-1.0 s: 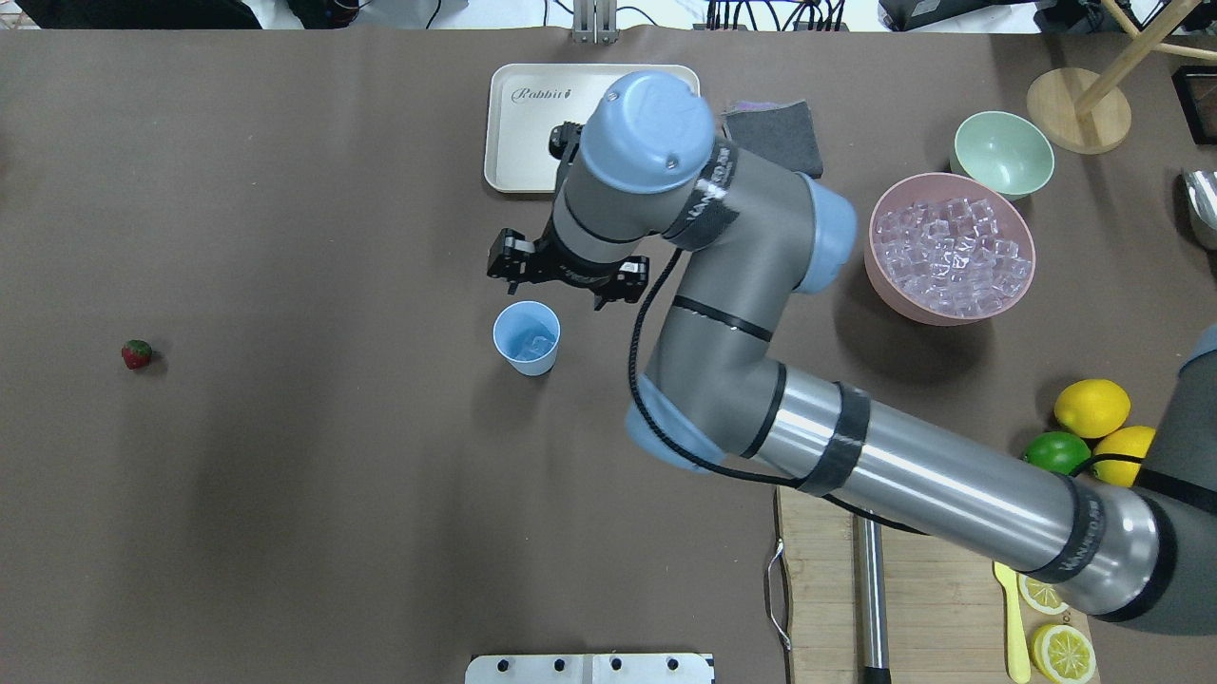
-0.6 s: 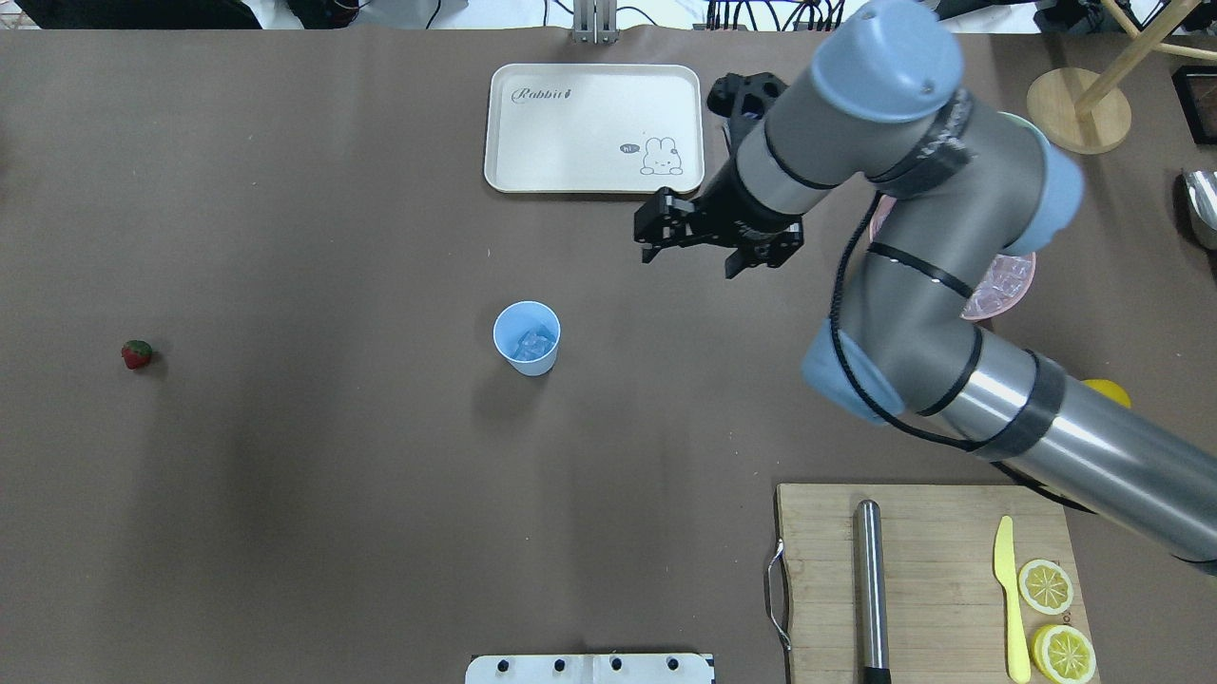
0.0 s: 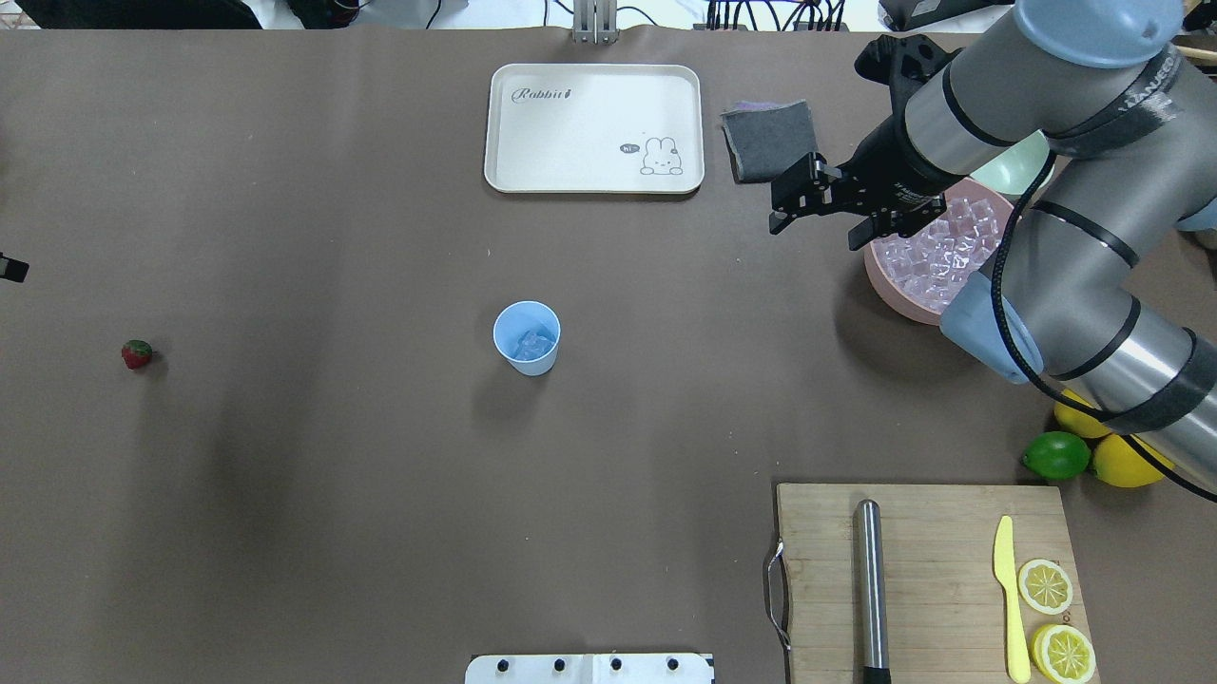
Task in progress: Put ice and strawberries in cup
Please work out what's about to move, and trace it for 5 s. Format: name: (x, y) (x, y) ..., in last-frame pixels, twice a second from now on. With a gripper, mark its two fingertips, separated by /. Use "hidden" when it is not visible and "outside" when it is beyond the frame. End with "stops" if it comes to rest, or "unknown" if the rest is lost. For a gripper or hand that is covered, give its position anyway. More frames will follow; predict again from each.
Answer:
red strawberry: (137, 353) (137, 353) (137, 353) (137, 354) (140, 355) (176, 326) (246, 269) (364, 259) (476, 291) (530, 318) (522, 347)
left gripper: (27, 270)/(21, 279) (119, 308)/(114, 318) (152, 339)/(146, 350) (158, 352)/(150, 361) (159, 352)/(152, 361) (194, 320)/(187, 331) (262, 258)/(254, 271) (379, 244)/(371, 257) (491, 274)/(483, 289) (546, 298)/(538, 315) (554, 292)/(545, 308)

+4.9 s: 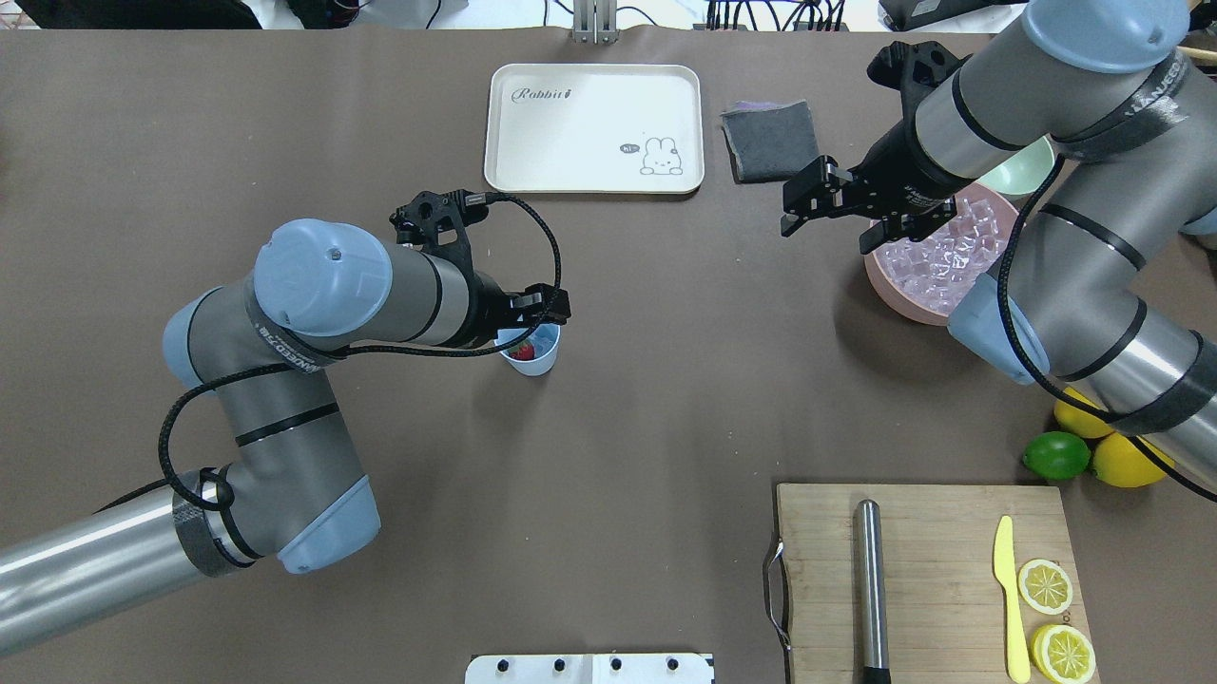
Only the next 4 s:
left gripper: (567, 304)/(557, 319) (492, 236)/(488, 252) (305, 181)/(300, 194) outside outside outside outside outside outside
right gripper: (785, 234)/(863, 251) (811, 213)/(887, 232) (918, 198)/(991, 212) outside outside outside outside outside outside

